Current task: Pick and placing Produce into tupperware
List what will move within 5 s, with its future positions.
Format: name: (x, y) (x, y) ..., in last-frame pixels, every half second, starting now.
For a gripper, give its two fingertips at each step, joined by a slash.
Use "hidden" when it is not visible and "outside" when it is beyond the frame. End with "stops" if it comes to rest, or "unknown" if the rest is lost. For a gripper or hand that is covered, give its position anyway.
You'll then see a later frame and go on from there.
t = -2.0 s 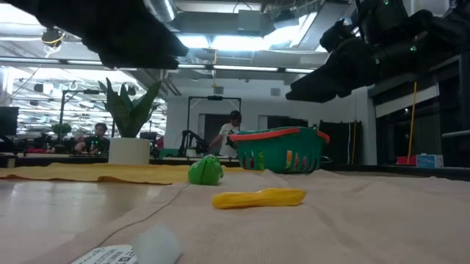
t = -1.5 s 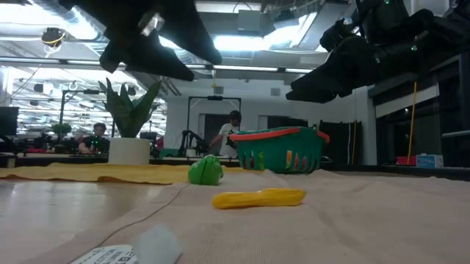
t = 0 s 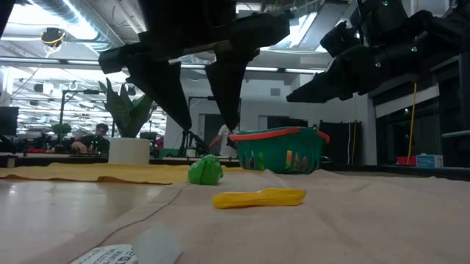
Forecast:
green toy pea pod: (206, 170) (205, 170) (204, 170) (203, 170) (202, 170) (202, 170) (199, 147) (197, 96) (215, 56) (243, 49) (266, 72)
robot's left gripper: (190, 125)/(230, 125) (190, 143)/(231, 145) (186, 168)/(228, 173) (185, 177)/(221, 183) (188, 174)/(220, 179) (189, 175)/(213, 179) (181, 164)/(203, 169) (182, 88)/(197, 89) (199, 27)/(213, 22) (224, 73)/(240, 66) (277, 96)/(292, 89)
robot's right gripper: (293, 94)/(286, 99) (294, 97)/(287, 101) (295, 99)/(287, 102) (296, 100)/(288, 103) (295, 100)/(288, 103) (295, 100)/(288, 103) (295, 100)/(288, 103) (295, 98)/(287, 102) (298, 87)/(286, 96) (304, 75)/(286, 87) (313, 67)/(288, 81)

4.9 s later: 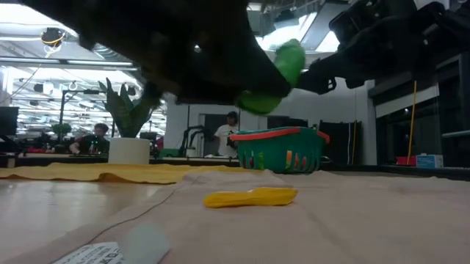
green toy pea pod: (276, 80) (238, 48) (236, 58) (244, 58) (244, 51) (245, 49) (245, 49) (245, 52) (245, 60) (245, 69) (252, 74)
robot's left gripper: (267, 97)/(284, 90) (240, 67)/(245, 58) (238, 80)/(241, 74) (246, 72)/(247, 67) (247, 64)/(247, 59) (247, 63)/(247, 58) (247, 63)/(247, 57) (247, 64)/(247, 55) (246, 78)/(247, 69) (235, 81)/(239, 77) (199, 73)/(200, 65)
robot's right gripper: (310, 69)/(287, 83) (315, 63)/(289, 78) (298, 43)/(282, 60) (292, 46)/(281, 64) (272, 33)/(264, 55) (237, 29)/(233, 51) (233, 33)/(231, 45) (233, 37)/(231, 47) (233, 38)/(231, 47) (233, 59)/(233, 66) (237, 67)/(238, 74)

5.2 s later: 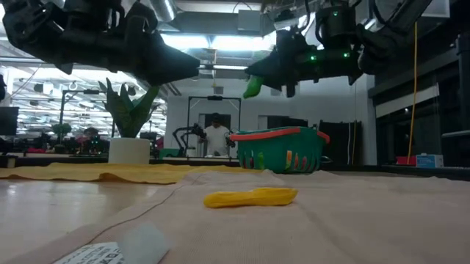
green toy pea pod: (256, 76) (264, 85) (273, 95) (281, 105) (286, 118) (286, 140) (288, 148) (289, 153) (291, 156) stops
robot's left gripper: (199, 73)/(200, 65) (199, 73)/(200, 67) (195, 89)/(194, 87) (194, 95)/(192, 94) (194, 95)/(192, 94) (194, 95)/(192, 94) (194, 95)/(192, 93) (194, 95)/(192, 94) (194, 95)/(192, 94) (188, 81)/(184, 78) (178, 82)/(172, 78)
robot's right gripper: (244, 70)/(247, 77) (258, 89)/(263, 94) (261, 106)/(267, 109) (267, 99)/(273, 102) (271, 112)/(277, 116) (272, 132)/(278, 135) (272, 139)/(278, 141) (271, 138)/(278, 141) (270, 133)/(278, 137) (269, 97)/(273, 100) (278, 82)/(278, 89)

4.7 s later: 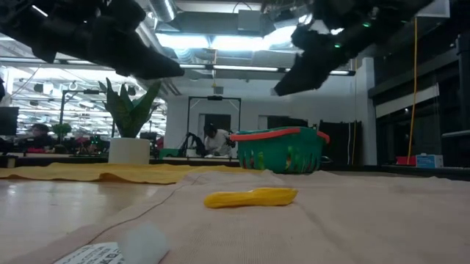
robot's left gripper: (184, 73)/(179, 69) (177, 81)/(171, 76) (177, 83)/(172, 79) (177, 83)/(172, 79) (177, 84)/(172, 79) (176, 86)/(172, 80) (176, 88)/(171, 83) (176, 89)/(171, 83) (174, 92)/(170, 88) stops
robot's right gripper: (274, 90)/(277, 94) (280, 86)/(280, 93) (280, 83)/(279, 90) (289, 61)/(283, 66) (315, 41)/(303, 49) (312, 60)/(292, 67) (279, 118)/(262, 121) (273, 162)/(261, 158) (254, 177)/(249, 174) (258, 205)/(252, 198) (258, 207)/(252, 200)

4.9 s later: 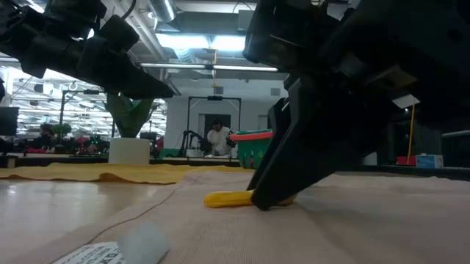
yellow toy vegetable: (251, 197) (252, 198) (251, 189) (247, 136) (255, 75) (278, 69) (300, 64) (310, 66) (302, 79) (284, 94) (272, 107)
robot's left gripper: (173, 95)/(168, 91) (173, 95)/(168, 91) (173, 95)/(168, 91) (173, 95)/(168, 90) (174, 93)/(169, 89) (174, 94)/(169, 89) (181, 75)/(177, 68) (183, 77)/(183, 71) (178, 84)/(182, 80) (177, 84)/(182, 82) (177, 89)/(181, 87)
robot's right gripper: (258, 207)/(252, 199) (257, 207)/(252, 200) (255, 204)/(253, 202) (246, 151)/(246, 151) (253, 51)/(253, 51) (300, 55)/(300, 55) (315, 60)/(315, 61) (308, 70)/(308, 70) (309, 86)/(309, 86) (283, 98)/(283, 98) (262, 104)/(263, 105)

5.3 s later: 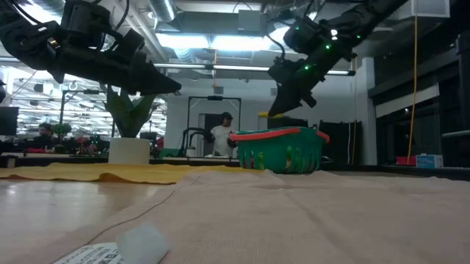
yellow toy vegetable: (272, 114) (272, 124) (273, 138) hidden hidden hidden hidden hidden hidden hidden hidden
robot's left gripper: (176, 90)/(181, 88) (175, 95)/(180, 93) (175, 95)/(180, 93) (176, 95)/(179, 93) (175, 84)/(179, 81) (168, 61)/(169, 54) (135, 52)/(132, 44) (132, 66)/(128, 58) (132, 73)/(129, 67) stops
robot's right gripper: (270, 115)/(270, 115) (270, 119)/(270, 119) (266, 140)/(266, 140) (262, 138)/(266, 139) (259, 135)/(267, 138) (256, 133)/(265, 136) (249, 131)/(257, 134) (234, 119)/(242, 124) (208, 88)/(216, 94) (192, 59)/(201, 69) (203, 60)/(210, 73)

